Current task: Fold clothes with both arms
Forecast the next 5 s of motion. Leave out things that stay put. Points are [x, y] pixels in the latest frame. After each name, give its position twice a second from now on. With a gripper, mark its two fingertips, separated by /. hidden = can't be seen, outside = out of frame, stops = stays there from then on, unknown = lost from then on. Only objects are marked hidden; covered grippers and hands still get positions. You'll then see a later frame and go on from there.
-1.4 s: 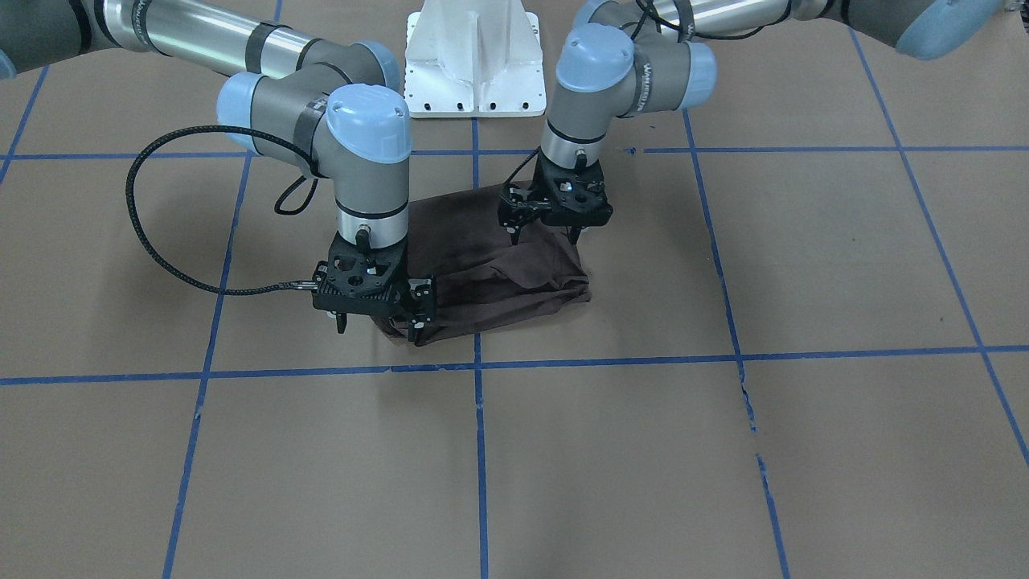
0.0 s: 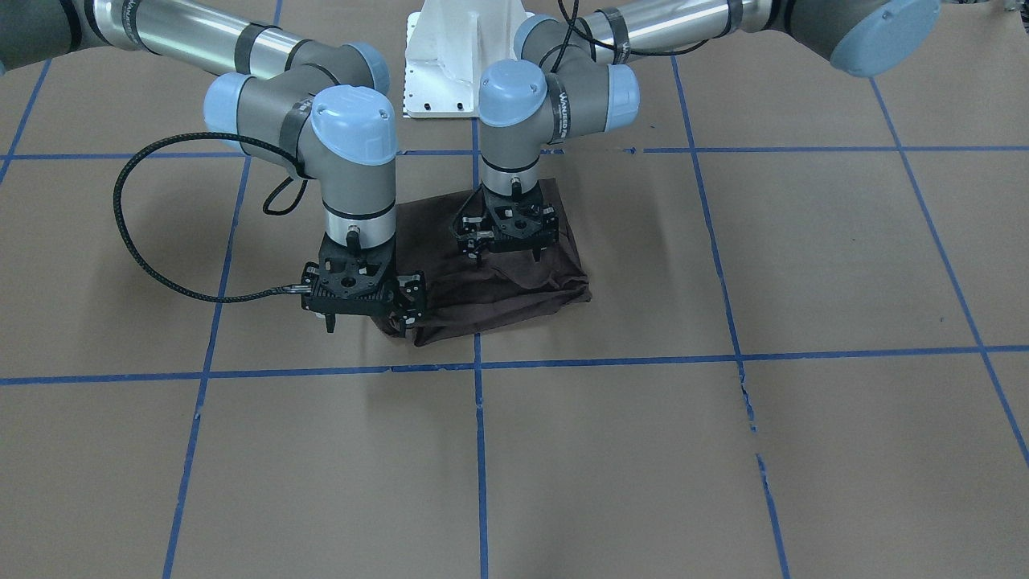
robot's left gripper: [535, 260]/[483, 266] [568, 295]/[515, 305] [600, 325]/[544, 334] [619, 288]/[559, 289] [677, 225]/[617, 217] [824, 198]/[758, 185] [1010, 184]/[933, 167] outside outside outside outside
robot's right gripper: [401, 332]/[336, 329] [398, 333]/[333, 329] [402, 329]/[338, 327] [411, 303]/[347, 305] [310, 275]/[241, 284] [122, 250]/[43, 266] outside outside outside stops

